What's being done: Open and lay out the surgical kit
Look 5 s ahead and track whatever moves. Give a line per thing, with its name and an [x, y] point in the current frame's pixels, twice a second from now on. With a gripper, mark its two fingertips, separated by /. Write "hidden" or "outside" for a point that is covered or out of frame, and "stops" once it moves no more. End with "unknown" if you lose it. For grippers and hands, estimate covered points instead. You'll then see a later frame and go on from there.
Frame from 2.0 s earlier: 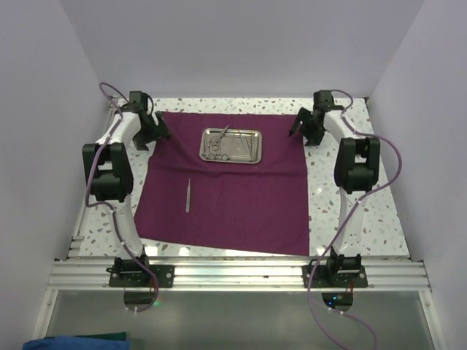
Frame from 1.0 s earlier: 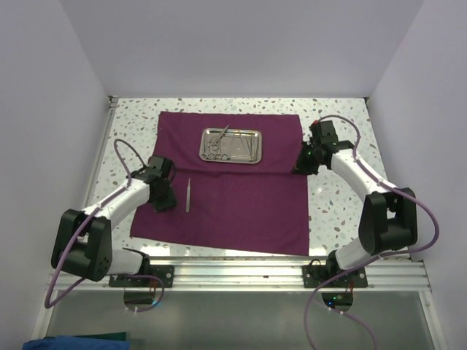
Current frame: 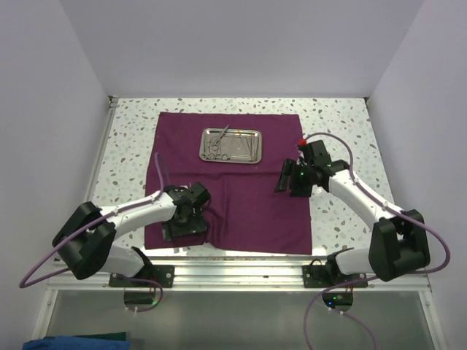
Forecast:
robot's left gripper: [174, 239]/[198, 234] [188, 242]/[194, 241] [212, 179]/[229, 177] [219, 181]/[233, 181] [214, 199]/[228, 200] [233, 146]/[254, 145] [219, 142]/[235, 141] [223, 139]/[235, 139] [228, 133]/[237, 133] [231, 137]/[237, 137] [230, 138]/[235, 138]
robot's right gripper: [275, 190]/[289, 194] [278, 195]/[293, 198] [278, 181]/[294, 184] [281, 172]/[296, 175] [283, 180]/[298, 182] [284, 177]/[299, 179] [295, 180]/[311, 183] [300, 190]/[317, 194] [302, 198]/[319, 202] [303, 200]/[320, 204] [300, 197]/[317, 200]

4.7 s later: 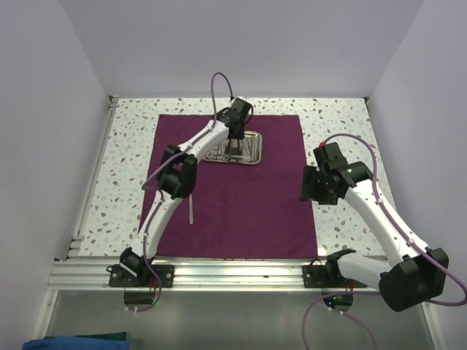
steel scalpel handle: [231, 147] [231, 147] [229, 148] [228, 149] [229, 153] [221, 153] [206, 195] [200, 211] stops
robot's left gripper: [231, 138]/[237, 138] [228, 139]/[232, 139] [226, 141]/[226, 141] [228, 141]/[228, 141] [233, 142]/[233, 142] [227, 133]/[227, 133] [209, 183]/[209, 183] [198, 196]/[199, 196] [184, 165]/[202, 163] [183, 145]/[196, 144] [182, 125]/[194, 124]
robot's right gripper: [302, 199]/[318, 202] [300, 198]/[316, 200] [298, 195]/[314, 197] [298, 195]/[315, 197] [298, 195]/[315, 197] [297, 195]/[314, 197] [294, 194]/[310, 196] [283, 168]/[298, 171] [272, 146]/[286, 149] [275, 128]/[287, 133] [272, 113]/[284, 120]

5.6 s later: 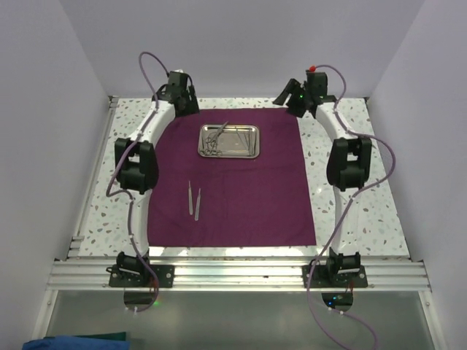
steel scalpel handle: [241, 139] [241, 139] [241, 139] [241, 139] [241, 139] [238, 140] [234, 141] [228, 142] [221, 143] [211, 171] [200, 200]
robot's left gripper: [180, 115]/[195, 112] [225, 125]/[241, 125] [230, 133]/[245, 132] [229, 129]/[242, 127] [229, 131]/[238, 130] [231, 132]/[234, 132] [234, 131]/[234, 131] [234, 132]/[234, 132] [223, 128]/[223, 128] [196, 175]/[196, 175] [191, 179]/[203, 179]
robot's right gripper: [274, 103]/[286, 111] [290, 132]/[305, 139] [296, 160]/[312, 167] [295, 164]/[310, 171] [291, 166]/[306, 173] [290, 155]/[305, 161] [290, 154]/[304, 161] [288, 155]/[303, 161] [287, 154]/[302, 160] [286, 156]/[301, 162] [291, 159]/[307, 165]

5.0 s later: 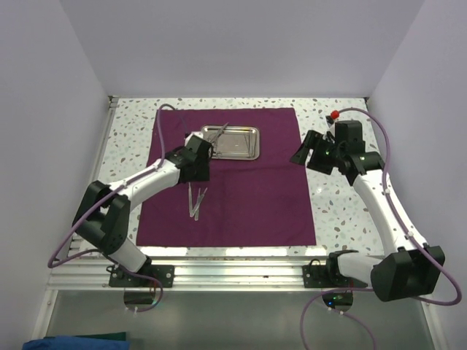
steel scissors: [217, 135] [217, 135] [217, 135] [217, 135] [217, 136] [216, 134] [220, 156] [235, 195] [239, 198] stops
robot's left gripper: [191, 176]/[204, 176] [209, 136]/[220, 137] [219, 128]/[229, 130] [215, 129]/[225, 131] [220, 129]/[220, 129] [218, 118]/[218, 118] [223, 162]/[223, 162] [231, 190]/[243, 189] [230, 172]/[248, 172] [212, 129]/[229, 130] [212, 128]/[227, 129]
robot's right gripper: [291, 159]/[307, 165] [295, 166]/[312, 172] [298, 166]/[315, 171] [298, 167]/[315, 173] [298, 168]/[315, 174] [298, 169]/[315, 174] [296, 164]/[313, 169] [295, 170]/[313, 174] [297, 172]/[315, 177] [299, 169]/[317, 173] [297, 164]/[316, 169]

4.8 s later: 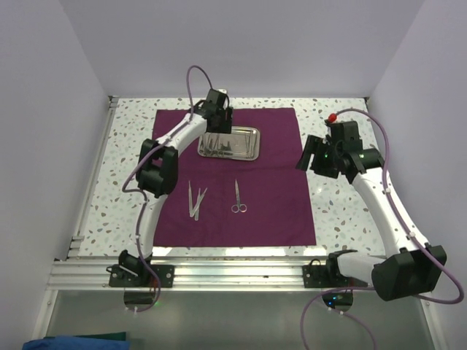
ring-handled steel forceps: [216, 145] [216, 145] [216, 145] [217, 144] [216, 144] [217, 133] [213, 156] [232, 191] [233, 201] stops
robot's left gripper: [212, 130]/[227, 131] [211, 130]/[226, 131] [215, 129]/[222, 130] [217, 130]/[217, 130] [218, 129]/[218, 129] [219, 113]/[219, 113] [214, 137]/[214, 137] [230, 170]/[230, 170] [232, 179]/[243, 178] [221, 138]/[233, 137] [206, 135]/[215, 136]
robot's right gripper: [298, 166]/[316, 171] [298, 164]/[316, 169] [297, 164]/[316, 169] [297, 164]/[315, 169] [297, 164]/[315, 169] [296, 163]/[314, 168] [297, 168]/[315, 173] [297, 175]/[315, 180] [299, 180]/[317, 185] stops

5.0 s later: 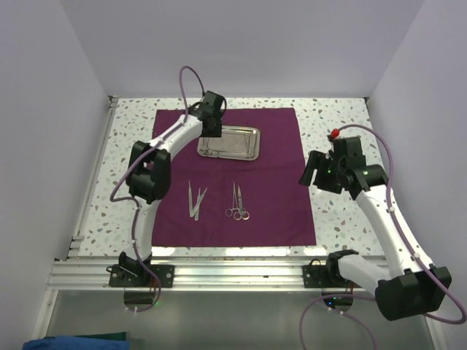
ring-handled steel forceps: [208, 144] [208, 144] [208, 144] [207, 144] [207, 143] [207, 143] [209, 144] [213, 144] [222, 158] [230, 192] [234, 209]
robot's left gripper: [206, 135]/[216, 135] [201, 134]/[210, 134] [202, 138]/[210, 139] [202, 134]/[207, 134] [202, 135]/[206, 135] [205, 138]/[208, 138] [209, 139]/[209, 139] [218, 137]/[218, 137] [218, 133]/[218, 133] [231, 183]/[231, 183] [226, 193]/[241, 193]

